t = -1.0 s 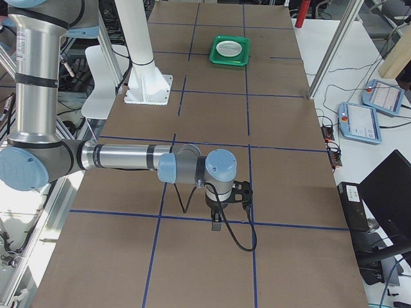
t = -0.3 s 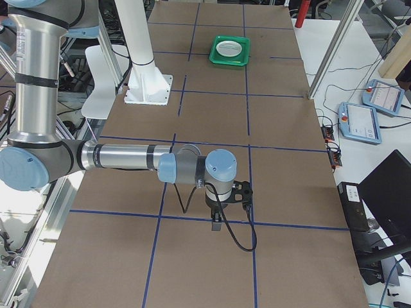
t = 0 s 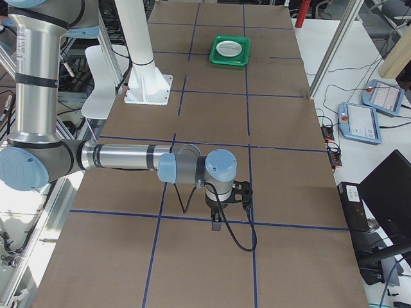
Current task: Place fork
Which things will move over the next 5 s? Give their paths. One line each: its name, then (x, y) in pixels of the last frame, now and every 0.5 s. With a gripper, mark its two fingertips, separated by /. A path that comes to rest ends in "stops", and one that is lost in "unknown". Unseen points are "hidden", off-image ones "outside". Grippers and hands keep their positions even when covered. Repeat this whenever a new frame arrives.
white plastic fork: (229, 48) (229, 48) (229, 48) (229, 48) (229, 48) (229, 48) (229, 48) (228, 48) (228, 48) (233, 41) (236, 36)
right gripper: outside outside (233, 28)/(233, 26) (229, 36)/(229, 34) (225, 43)/(225, 41) (223, 49)/(223, 47) (223, 49)/(223, 48) (223, 49)/(223, 48) (222, 48)/(222, 47) (227, 41)/(227, 40) (231, 37)/(231, 36)

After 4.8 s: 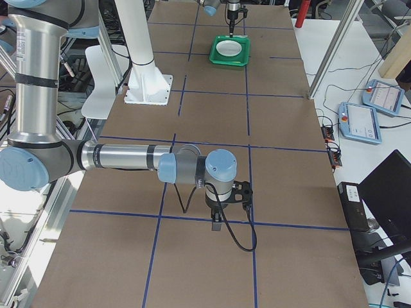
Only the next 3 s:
right gripper: (231, 37)/(231, 35) (230, 37)/(230, 36) (230, 38)/(230, 37) (230, 38)/(230, 37) (234, 30)/(234, 29) (237, 11)/(237, 9) outside

